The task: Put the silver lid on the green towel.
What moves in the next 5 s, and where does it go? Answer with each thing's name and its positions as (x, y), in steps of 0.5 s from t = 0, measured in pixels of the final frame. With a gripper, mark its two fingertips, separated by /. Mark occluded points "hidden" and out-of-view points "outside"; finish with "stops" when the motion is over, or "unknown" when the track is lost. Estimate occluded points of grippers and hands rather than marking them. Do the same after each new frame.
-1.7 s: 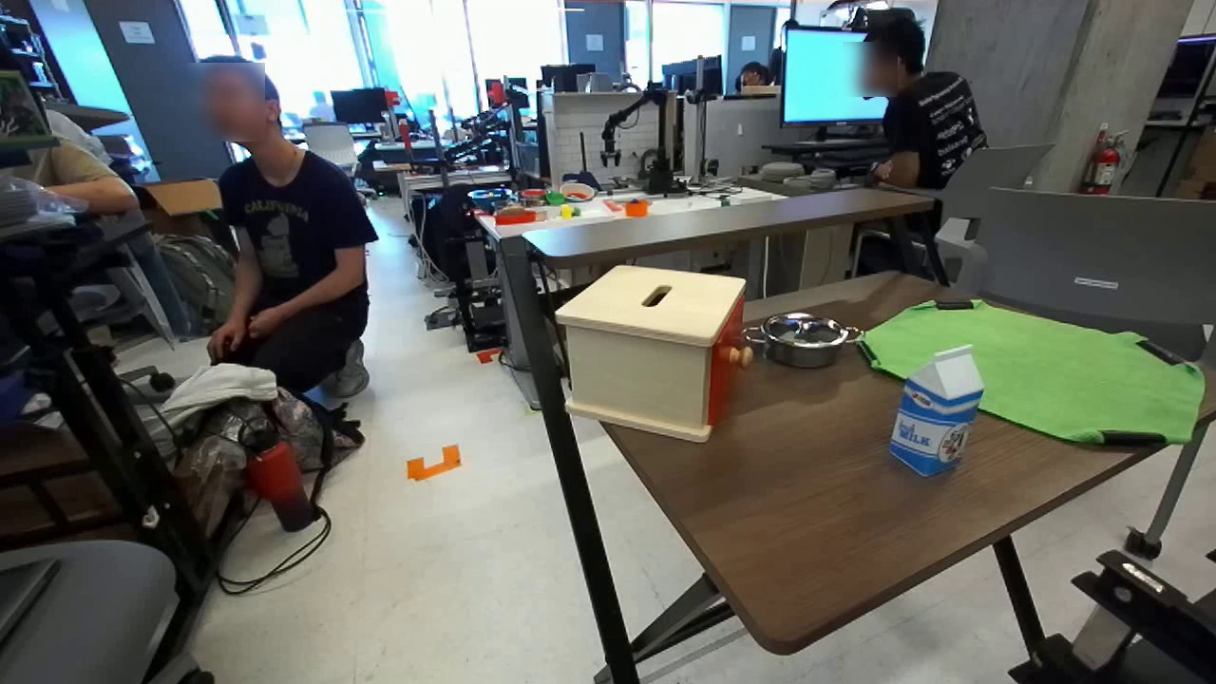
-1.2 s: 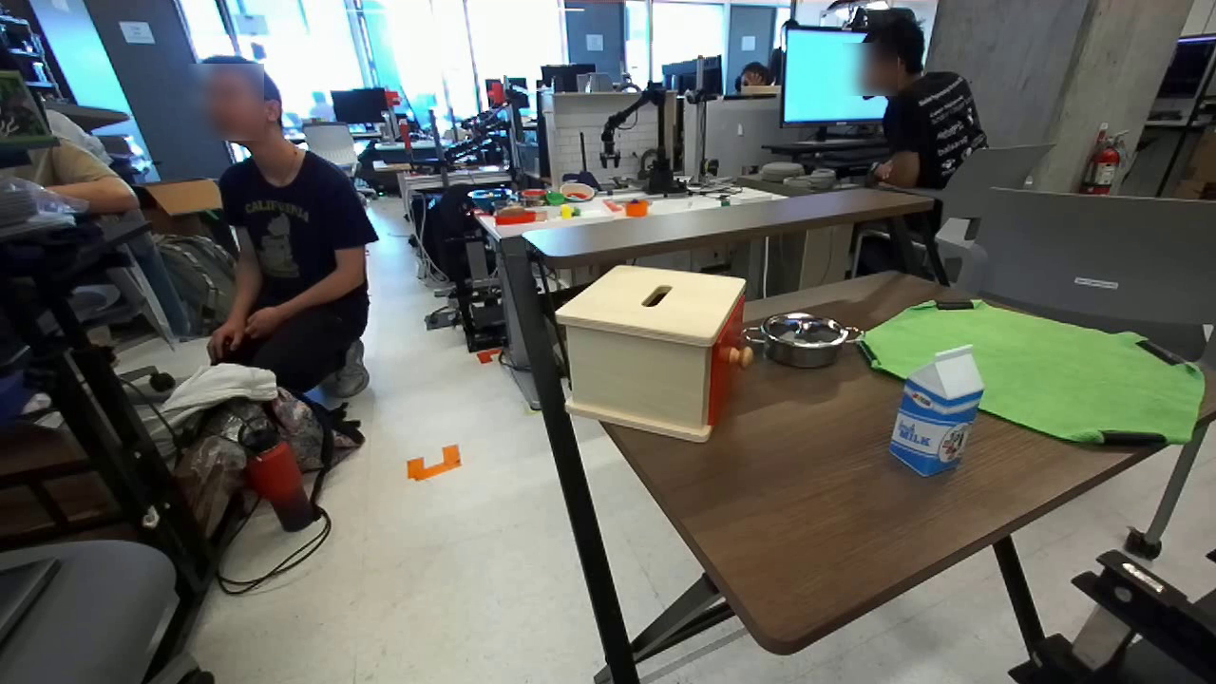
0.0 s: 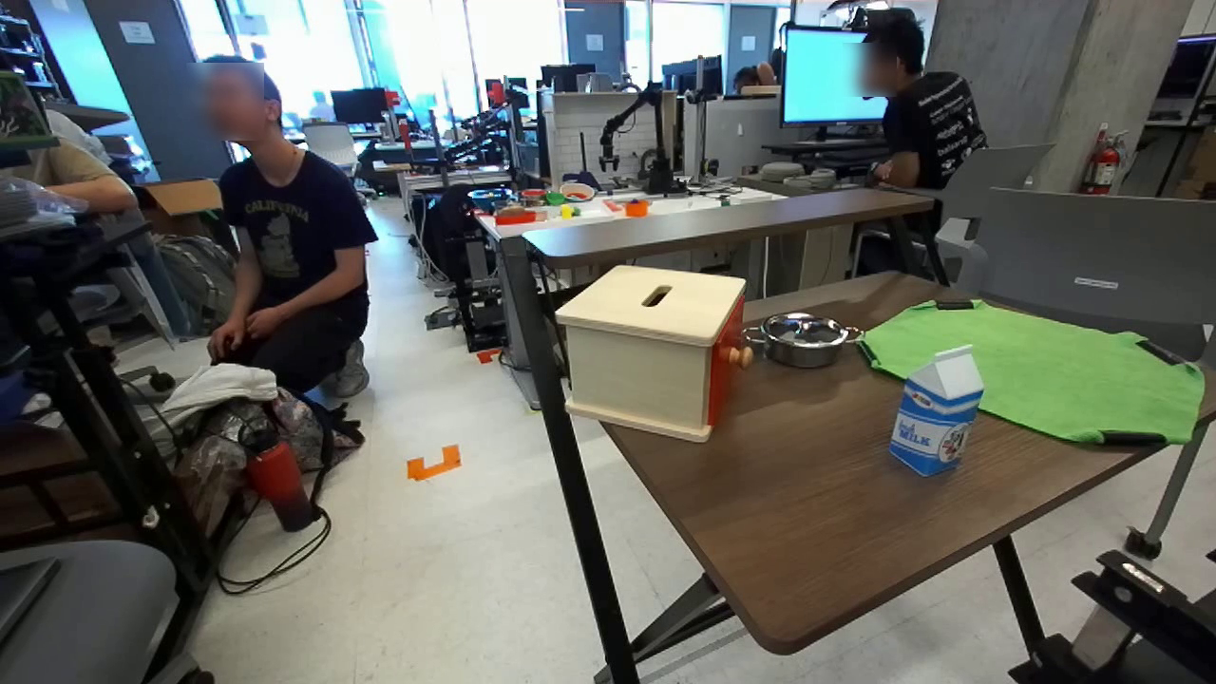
gripper: outside outside outside (1067, 38)/(928, 70) (963, 123)/(851, 148) (897, 193)/(803, 207) (870, 249)/(786, 255) (850, 269)/(773, 278) (835, 289)/(762, 297) (831, 292)/(761, 304) (822, 297)/(755, 313)

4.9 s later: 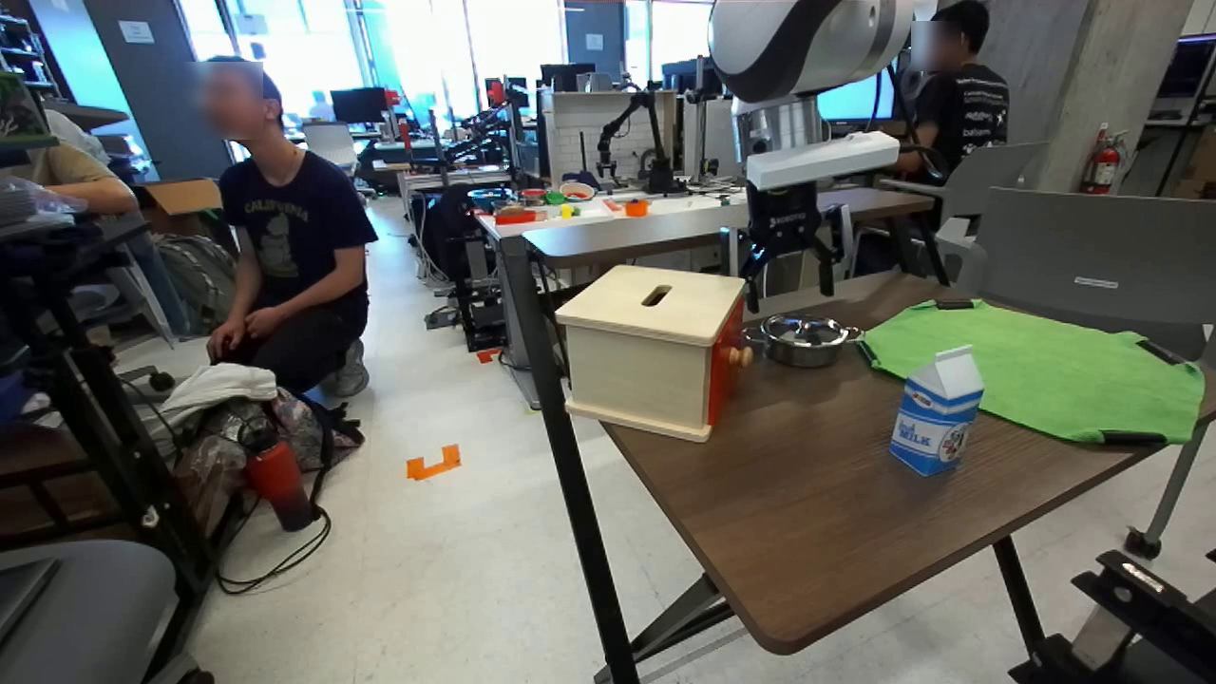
gripper: (826, 294)/(758, 311) (810, 305)/(746, 322) (803, 310)/(749, 324) (803, 313)/(752, 327) (799, 320)/(752, 333) (789, 312)/(744, 324) (805, 313)/(763, 327) (822, 321)/(785, 335) stops

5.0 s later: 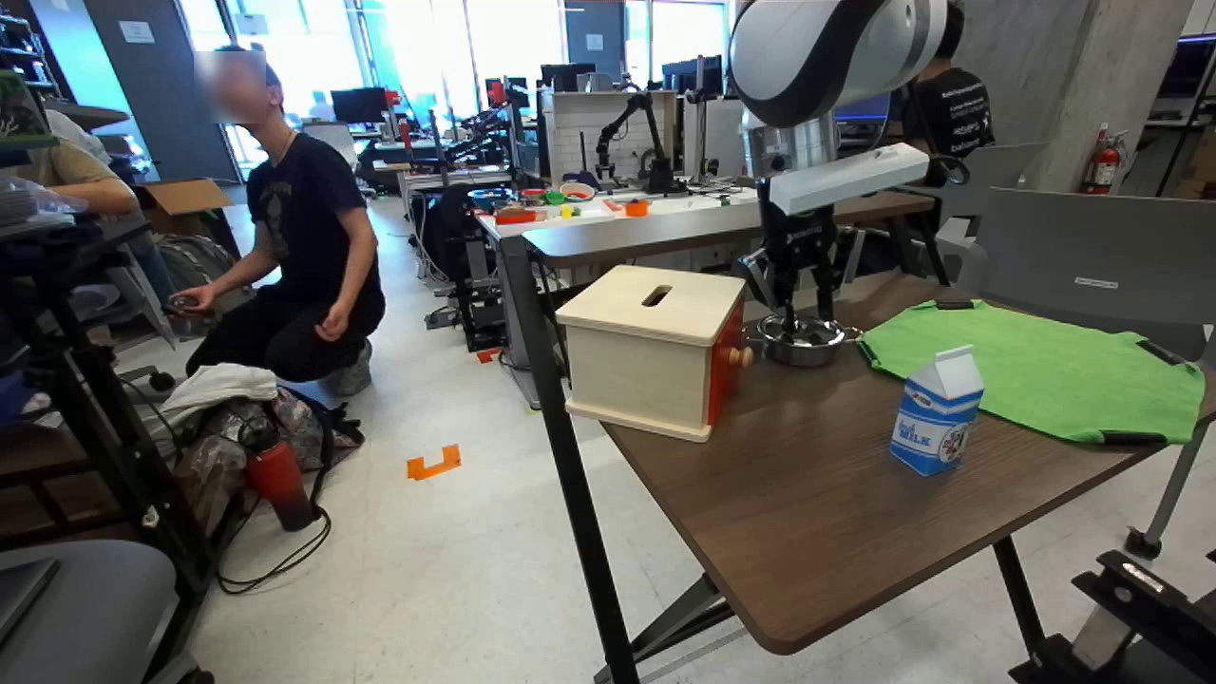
silver lid: (802, 331) (802, 330) (803, 328) (803, 320) (834, 302) (919, 304) (1016, 313) (1050, 340) (1053, 372) (1051, 384) (1051, 384)
gripper: (826, 319)/(792, 330) (826, 317)/(794, 328) (819, 321)/(805, 326) (815, 312)/(802, 316) (842, 295)/(829, 300) (930, 295)/(916, 301) (1036, 304)/(1020, 310) (1066, 331)/(1049, 337) (1071, 360)/(1053, 366) (1074, 332)/(1013, 352) (1051, 206)/(962, 234)

